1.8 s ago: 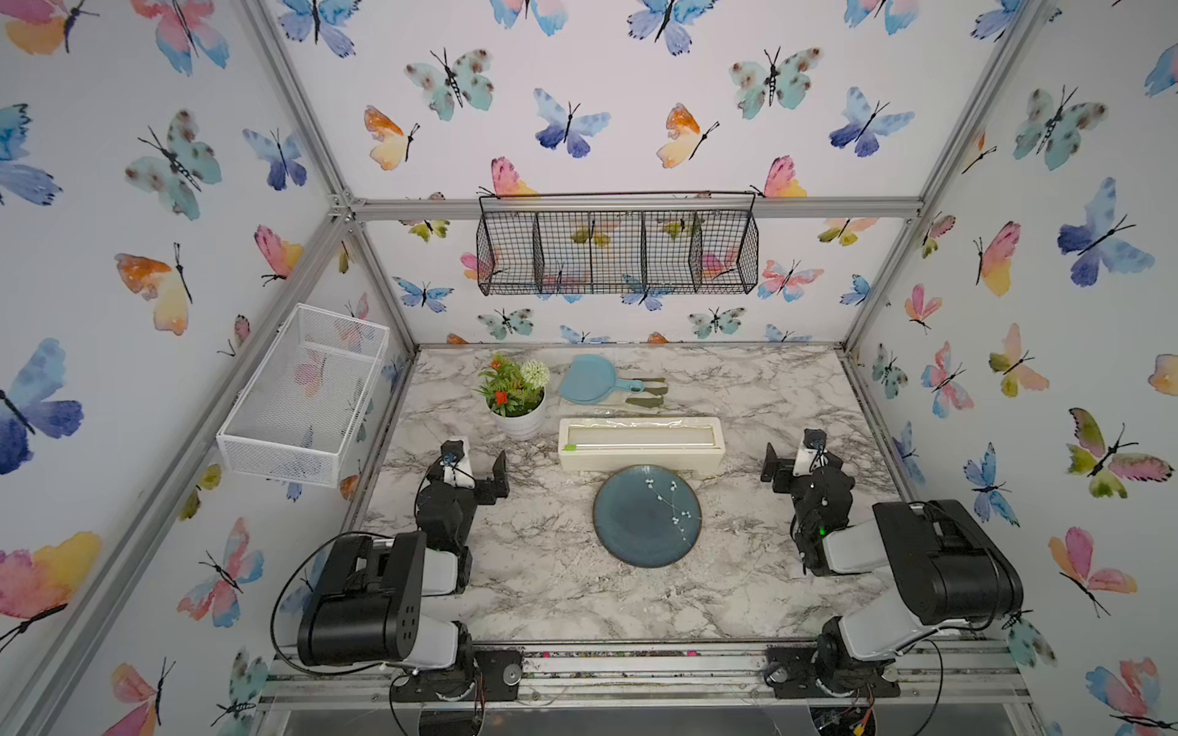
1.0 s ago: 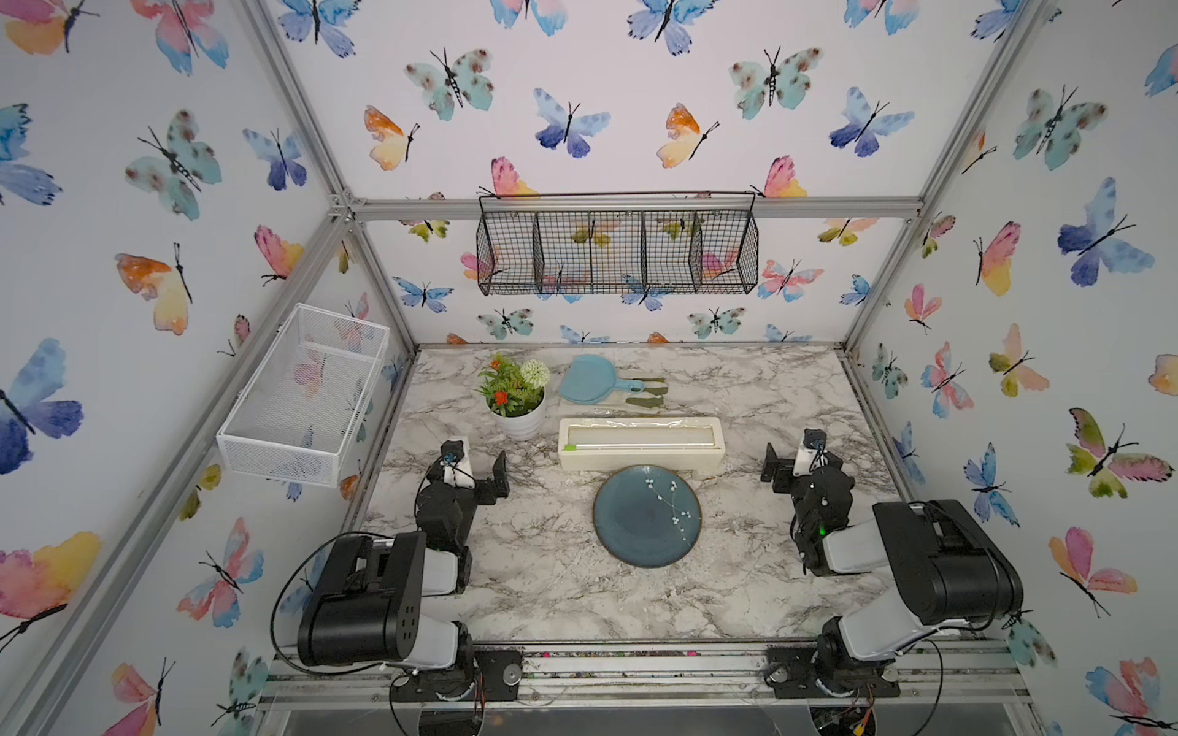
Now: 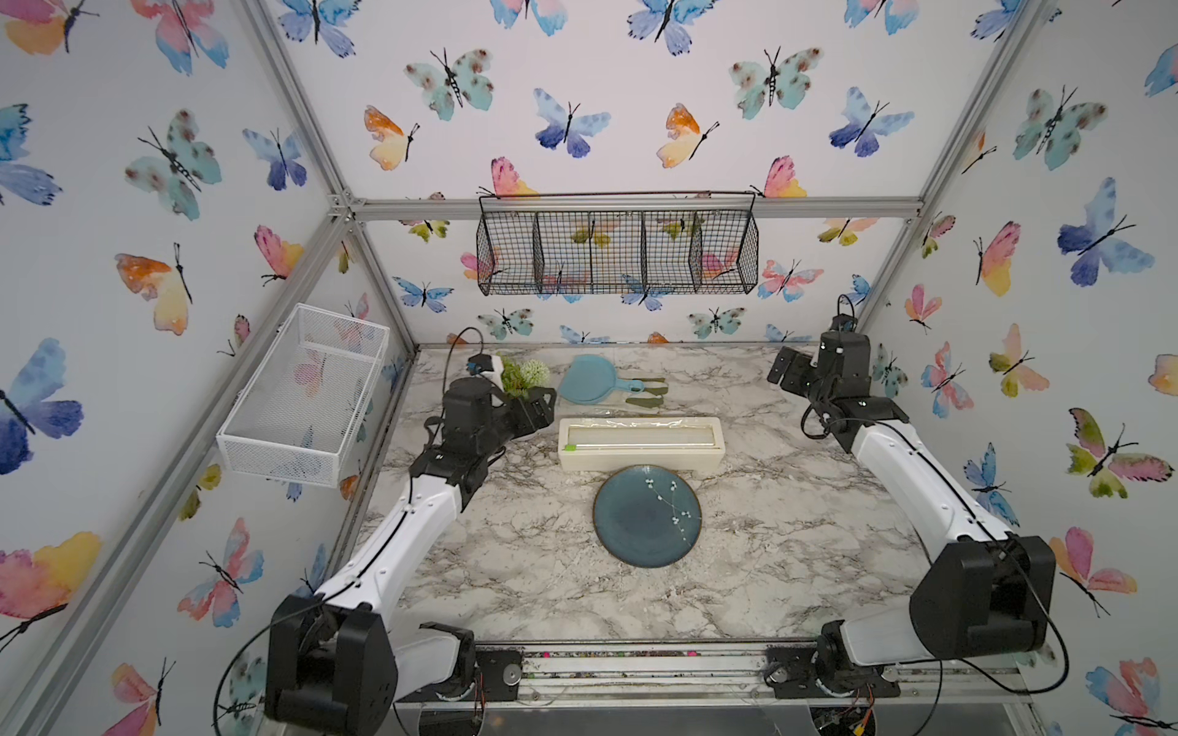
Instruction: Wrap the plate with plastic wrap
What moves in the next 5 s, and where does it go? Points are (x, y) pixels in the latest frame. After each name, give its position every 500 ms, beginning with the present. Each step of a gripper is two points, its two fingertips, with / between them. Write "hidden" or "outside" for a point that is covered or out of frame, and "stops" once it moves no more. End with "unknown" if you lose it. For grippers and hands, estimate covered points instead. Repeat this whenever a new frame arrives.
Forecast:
robot's left gripper: (517, 404)/(554, 393) (569, 394)/(601, 387) (554, 406)/(582, 397) (569, 421)/(592, 413) (578, 416)/(584, 413) (585, 414)/(586, 413) (583, 396)/(584, 396) (557, 407)/(577, 402) (562, 420)/(577, 414) (572, 421)/(578, 417) (575, 418)/(576, 418)
robot's right gripper: (778, 355)/(823, 371) (725, 377)/(758, 390) (696, 390)/(720, 405) (685, 407)/(703, 423) (683, 401)/(691, 411) (686, 399)/(686, 399) (692, 384)/(692, 384) (687, 390)/(704, 400) stops

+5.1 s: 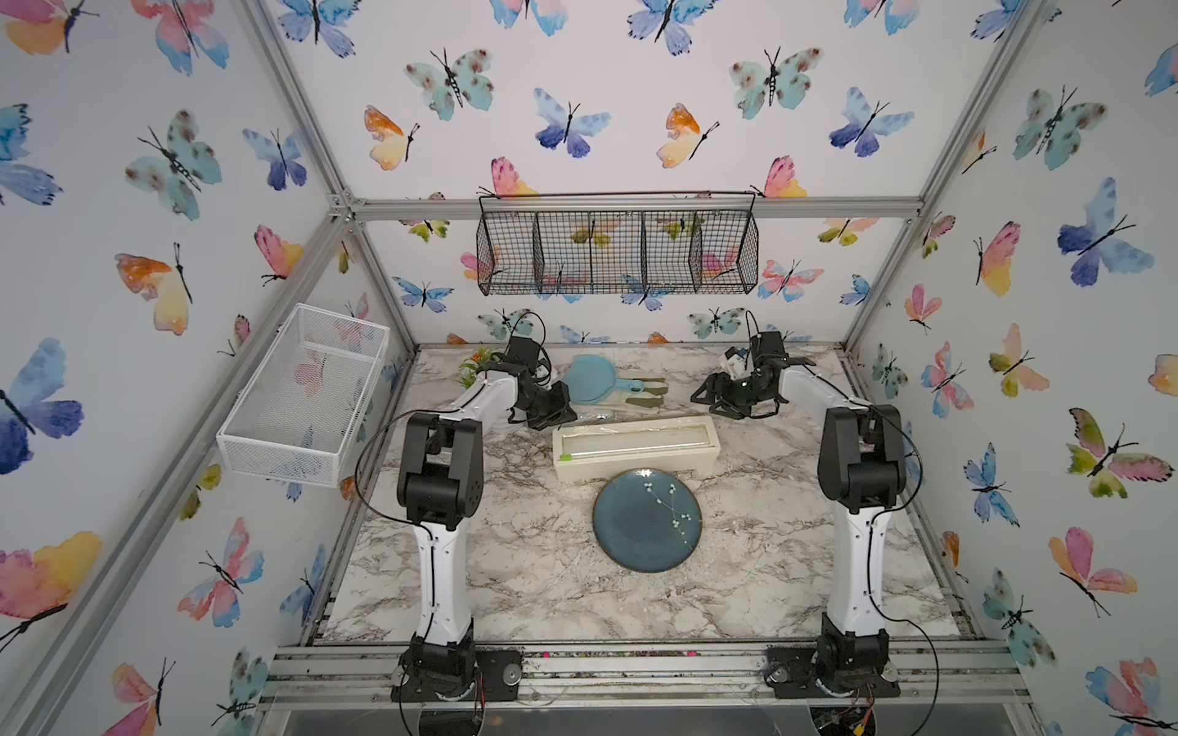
robot's right gripper: (689, 396)/(707, 406) (687, 391)/(706, 399) (659, 405)/(680, 412) (663, 408)/(666, 409) (672, 385)/(677, 388) (689, 393)/(709, 398) (688, 412)/(706, 417) (674, 406)/(690, 412) stops

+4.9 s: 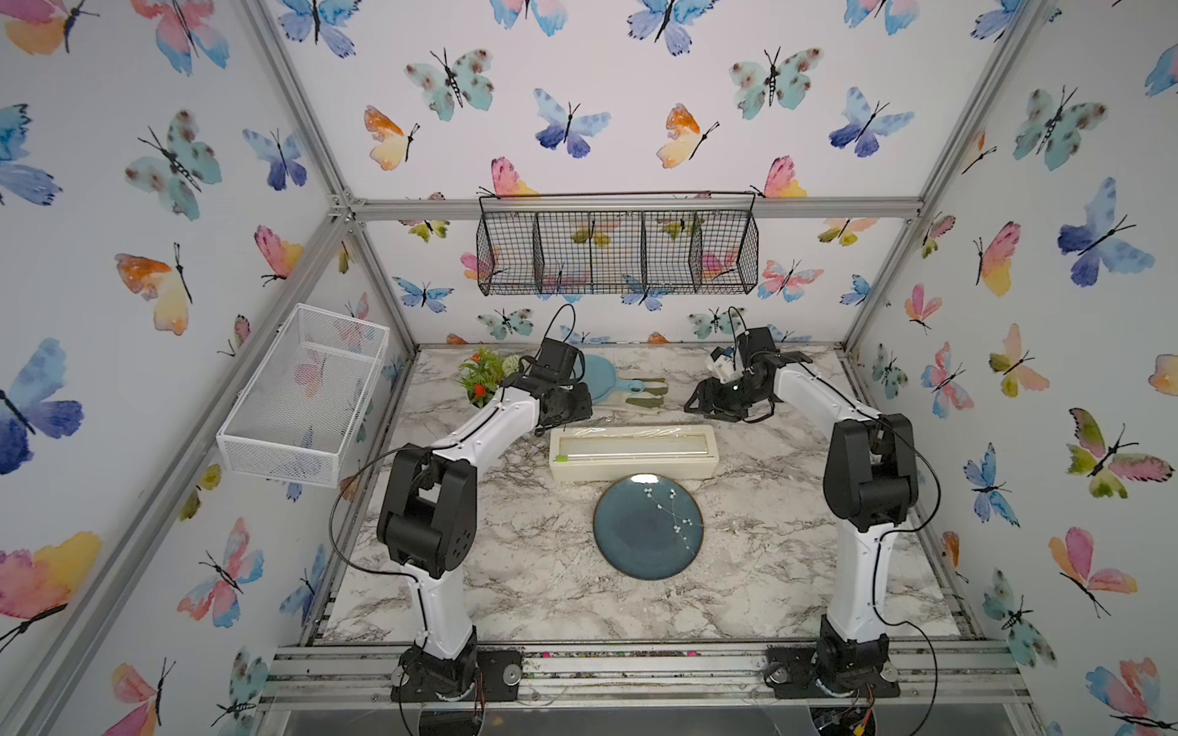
robot's left gripper: (571, 411)/(587, 407) (558, 435)/(574, 431) (565, 439)/(581, 435) (565, 439)/(582, 435) (565, 439)/(582, 435) (565, 439)/(582, 435) (566, 439)/(582, 435) (565, 439)/(584, 434) (558, 432)/(590, 424) (552, 408)/(584, 402) (565, 420)/(594, 417)
robot's right gripper: (682, 407)/(700, 413) (680, 421)/(688, 424) (679, 422)/(679, 422) (685, 409)/(691, 411) (685, 414)/(696, 418) (682, 421)/(692, 424) (683, 424)/(686, 425) (685, 425)/(685, 425) (687, 431)/(687, 431) (678, 444)/(678, 444) (681, 432)/(681, 432)

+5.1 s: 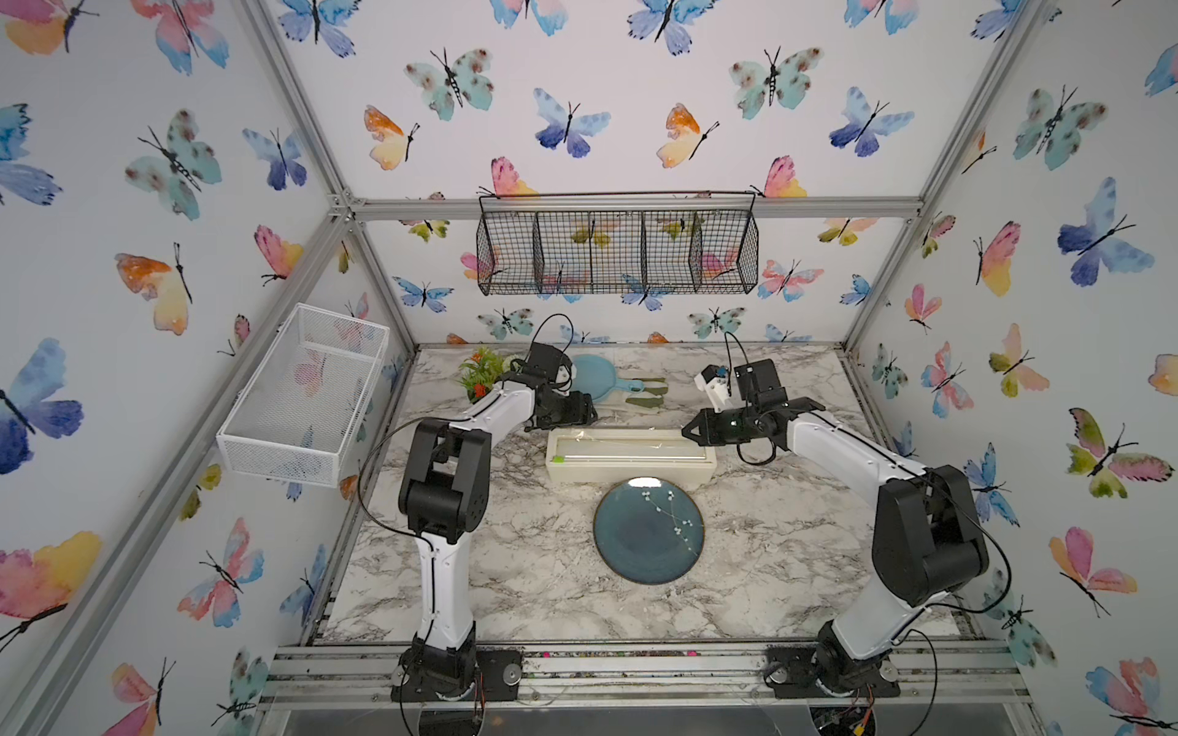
robot's left gripper: (568, 420)/(596, 417) (587, 421)/(588, 420) (585, 420)/(587, 419) (585, 415)/(586, 415) (567, 412)/(586, 408) (558, 413)/(585, 408) (560, 413)/(590, 408) (581, 420)/(609, 415) (590, 423)/(614, 417) (600, 429)/(601, 429) (585, 408)/(586, 408)
robot's right gripper: (682, 431)/(682, 431) (691, 411)/(710, 414) (676, 421)/(693, 424) (675, 423)/(687, 425) (679, 419)/(680, 419) (675, 442)/(676, 442) (678, 459)/(678, 459) (681, 471)/(681, 471) (680, 459)/(680, 459) (677, 449)/(677, 448) (673, 412)/(674, 412)

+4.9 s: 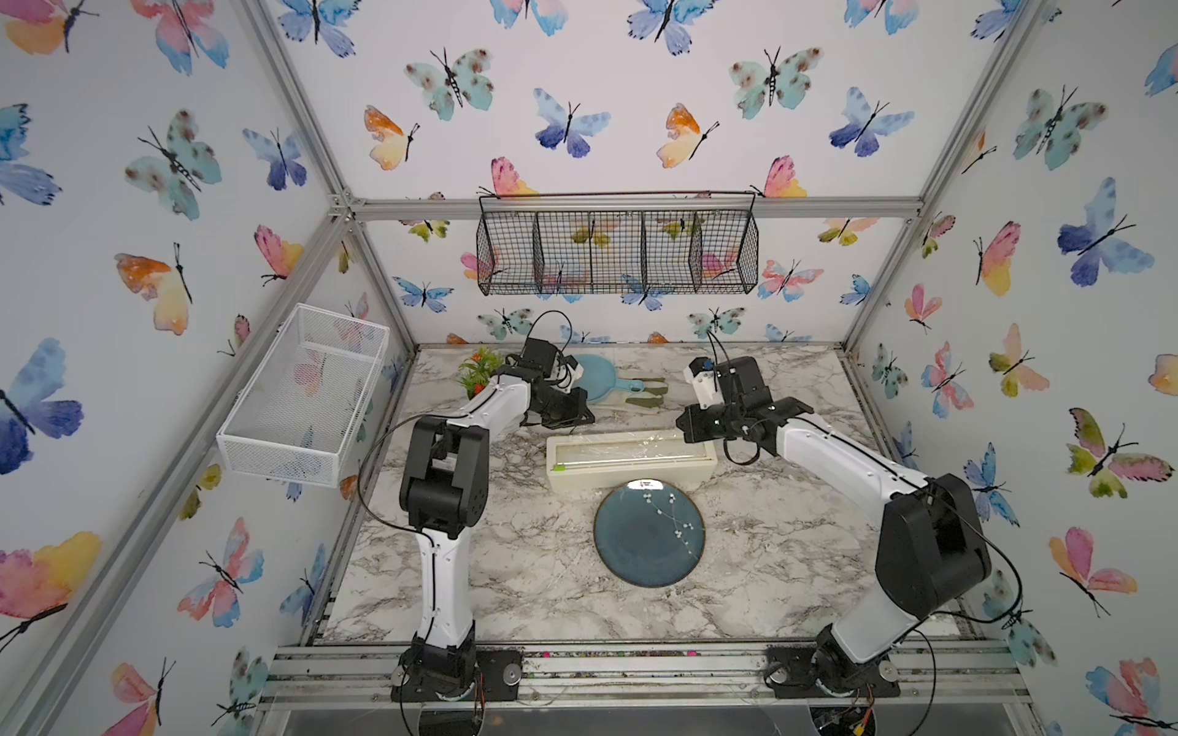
cream plastic wrap dispenser: (631, 458) (631, 458) (631, 458) (631, 458) (631, 458) (631, 454) (630, 432) stops
clear plastic wrap: (631, 436) (631, 433) (631, 431) (631, 429) (631, 427) (631, 416) (630, 388) (630, 368) (632, 375) (637, 416) (641, 463)
robot's left gripper: (590, 417)/(591, 417) (572, 377)/(573, 377) (555, 385)/(589, 375) (576, 431)/(604, 416) (597, 421)/(598, 420) (592, 391)/(593, 391) (582, 363)/(583, 362) (576, 335)/(577, 334) (572, 322)/(573, 321) (584, 419)/(585, 419) (596, 490)/(598, 490)
robot's right gripper: (675, 421)/(676, 421) (672, 392)/(673, 392) (669, 393)/(669, 393) (668, 393)/(669, 393) (668, 394)/(669, 394) (669, 382)/(670, 382) (678, 353)/(679, 353) (682, 320)/(683, 320) (686, 313)/(686, 313) (704, 420)/(704, 420) (704, 498)/(704, 498)

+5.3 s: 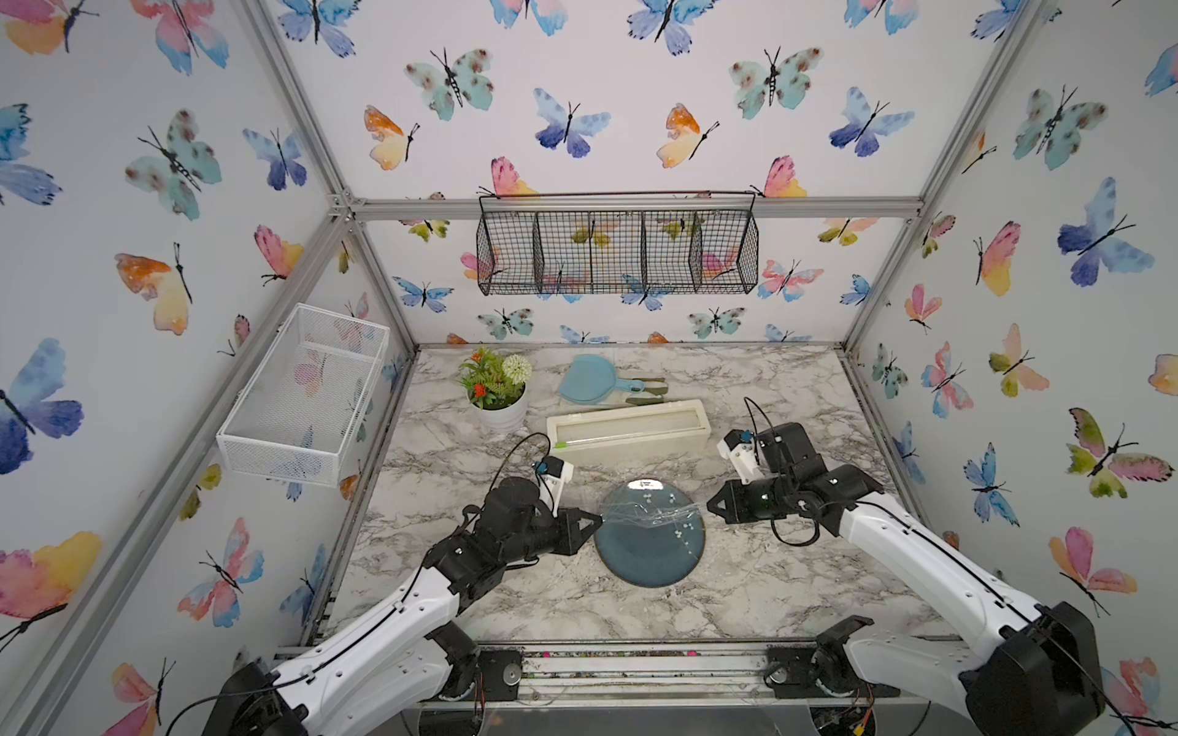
cream plastic wrap dispenser: (630, 432) (628, 439) (629, 447) (632, 455) stops
clear plastic wrap: (642, 484) (644, 493) (646, 508) (646, 522) stops
robot's left gripper: (600, 522)/(601, 522) (593, 539)/(594, 539) (596, 568)/(597, 568) (591, 582)/(592, 582) (588, 583)/(589, 583) (570, 587)/(593, 589) (582, 552)/(611, 555) (577, 575)/(603, 577) (579, 580)/(603, 582) (595, 574)/(597, 574) (590, 586)/(592, 586)
robot's right gripper: (708, 507)/(709, 507) (720, 526)/(720, 526) (723, 551)/(724, 551) (714, 580)/(715, 581) (713, 578)/(714, 578) (717, 576)/(721, 576) (715, 565)/(721, 565) (706, 567)/(724, 569) (704, 568)/(715, 569) (713, 568)/(714, 568) (705, 573)/(725, 575)

